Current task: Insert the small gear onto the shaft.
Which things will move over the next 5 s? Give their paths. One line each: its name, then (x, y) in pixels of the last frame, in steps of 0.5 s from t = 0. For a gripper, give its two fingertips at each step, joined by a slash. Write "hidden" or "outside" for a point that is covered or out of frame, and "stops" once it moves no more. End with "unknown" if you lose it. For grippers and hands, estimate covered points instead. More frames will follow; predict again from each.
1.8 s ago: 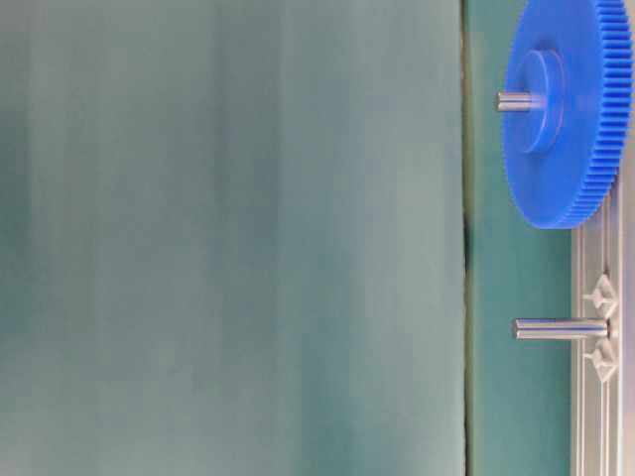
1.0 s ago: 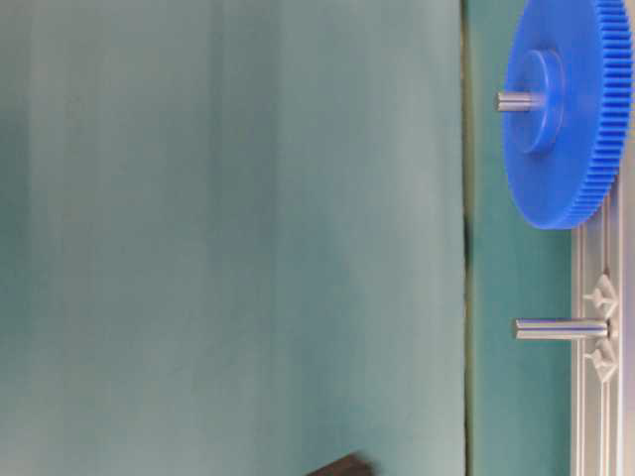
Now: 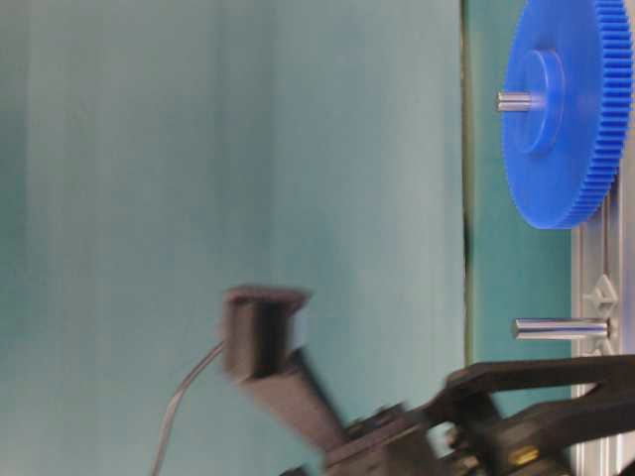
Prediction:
small blue gear: hidden hidden hidden hidden hidden (593, 404) (484, 372) (506, 331) (509, 328) (503, 332) (509, 330)
black robot gripper: outside outside outside outside outside (606, 447)/(575, 407) (472, 375)/(451, 351) (499, 328)/(477, 309) (496, 323)/(482, 311) (486, 341)/(479, 329) (494, 337)/(479, 322)

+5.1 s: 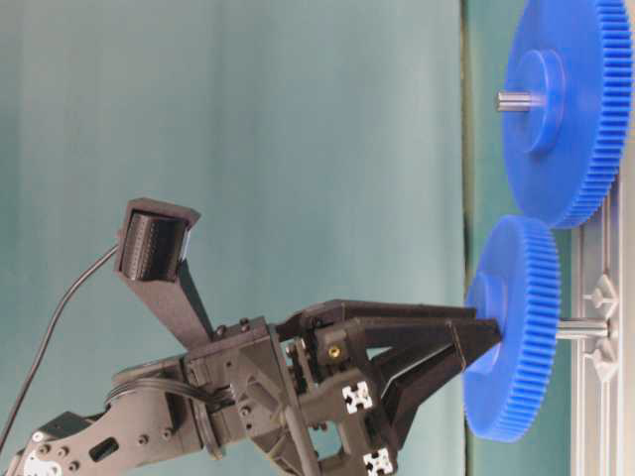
small blue gear: (512, 328) (510, 333) (511, 333) (512, 332) (513, 332) (516, 331) (519, 330) (517, 331) (516, 332) (518, 332) (527, 331)
black robot gripper: (499, 332)/(480, 317) (497, 344)/(478, 331) (495, 367)/(471, 351) (493, 390)/(465, 370) (490, 401)/(461, 380) (487, 364)/(471, 350) (484, 326)/(480, 320) (457, 343)/(453, 337) (449, 353)/(447, 347) (479, 343)/(477, 337) (450, 302)/(449, 297)

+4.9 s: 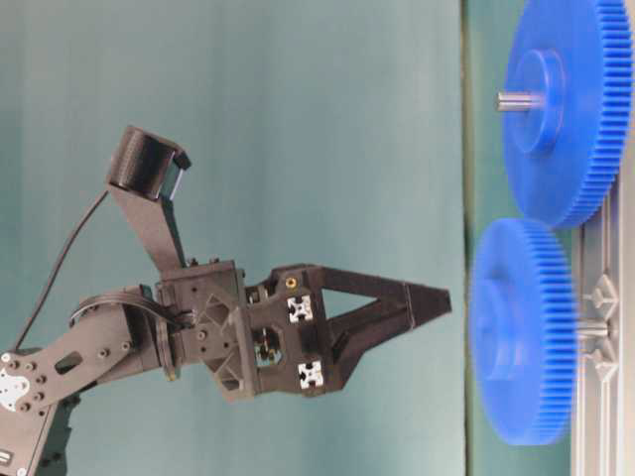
small blue gear: (524, 331) (538, 331) (553, 331) (565, 331) stops

